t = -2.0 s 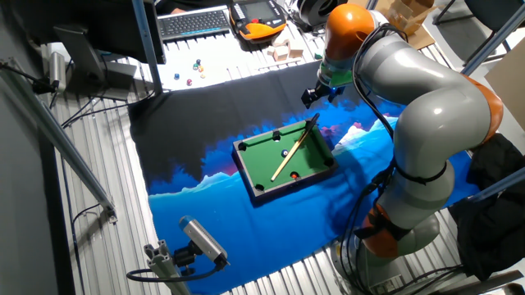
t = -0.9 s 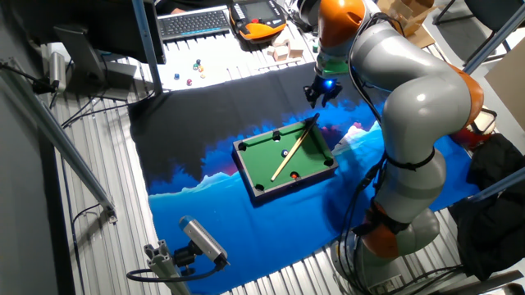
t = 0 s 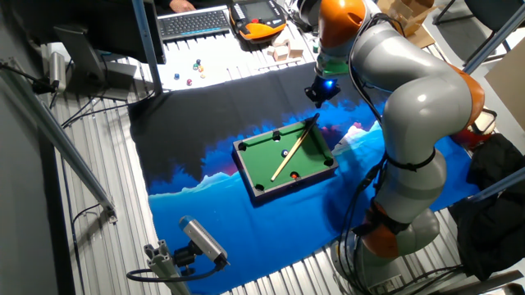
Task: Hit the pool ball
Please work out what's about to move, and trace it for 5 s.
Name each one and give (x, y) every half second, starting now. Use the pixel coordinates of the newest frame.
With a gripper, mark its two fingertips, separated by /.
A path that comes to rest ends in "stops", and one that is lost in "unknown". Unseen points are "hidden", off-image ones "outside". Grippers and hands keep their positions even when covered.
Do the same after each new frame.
gripper: (317, 105)/(317, 105) (317, 105)/(317, 105) (317, 105)/(317, 105) (316, 106)/(316, 106) (316, 106)/(316, 106) (316, 105)/(316, 105) (315, 106)/(315, 106) (309, 112)/(312, 113) (304, 116)/(310, 120) (302, 126)/(308, 130) (302, 128)/(308, 132)

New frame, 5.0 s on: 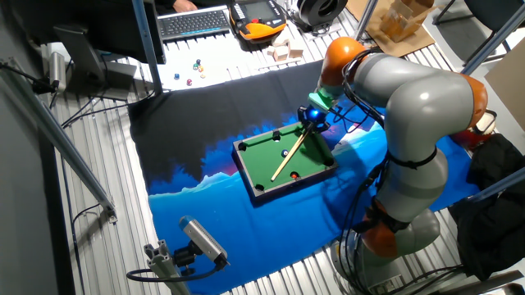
wooden pool cue: (295, 147) (295, 147) (295, 147) (295, 147) (295, 147) (296, 148) (296, 148) (295, 145) (295, 137) (297, 133) (298, 133)
gripper: (302, 128)/(308, 133) (302, 129)/(309, 134) (300, 128)/(309, 135) (300, 128)/(310, 135) (302, 130)/(308, 134) (302, 130)/(308, 134) (303, 131)/(307, 133) (302, 128)/(306, 130) (302, 117)/(306, 119) (300, 108)/(304, 109) (298, 106)/(302, 107)

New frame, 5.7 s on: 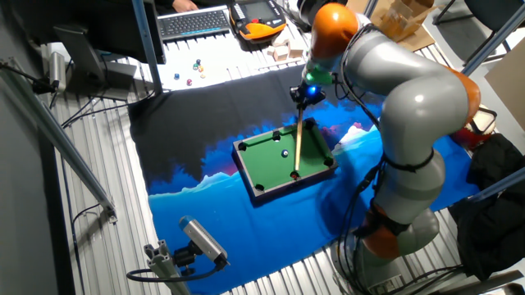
wooden pool cue: (299, 133) (300, 134) (300, 134) (301, 131) (300, 126) (299, 122) (300, 122) (300, 122) (300, 122) (301, 119) (303, 108)
gripper: (298, 106)/(302, 107) (298, 106)/(302, 107) (298, 106)/(302, 106) (298, 106)/(302, 106) (299, 101)/(303, 101) (298, 95)/(303, 96) (298, 95)/(302, 96) (298, 95)/(303, 95) (298, 95)/(303, 95) (298, 95)/(303, 95) (301, 82)/(305, 83)

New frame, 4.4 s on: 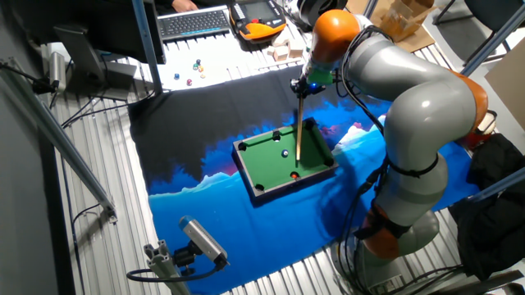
wooden pool cue: (300, 122) (304, 109) (300, 106) (297, 108) (294, 111) (293, 114) (293, 117) (292, 121) (292, 122) (290, 125) (288, 130)
dark blue pool ball: (285, 153) (285, 153) (285, 153) (285, 153) (285, 153) (285, 154) (285, 161) (285, 170) stops
gripper: (298, 95)/(303, 95) (301, 82)/(306, 82) (301, 79)/(305, 80) (299, 80)/(304, 81) (297, 83)/(301, 83) (295, 85)/(299, 86) (292, 93)/(296, 94) (292, 93)/(297, 94) (292, 94)/(296, 95) (291, 97)/(295, 98) (289, 103)/(293, 104)

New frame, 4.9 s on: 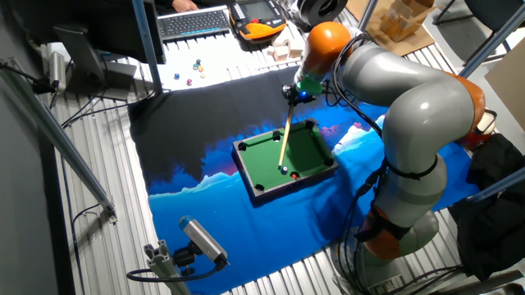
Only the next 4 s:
wooden pool cue: (288, 129) (290, 130) (291, 129) (290, 129) (289, 129) (287, 134) (281, 133) (252, 123) (224, 114)
dark blue pool ball: (285, 170) (291, 173) stops

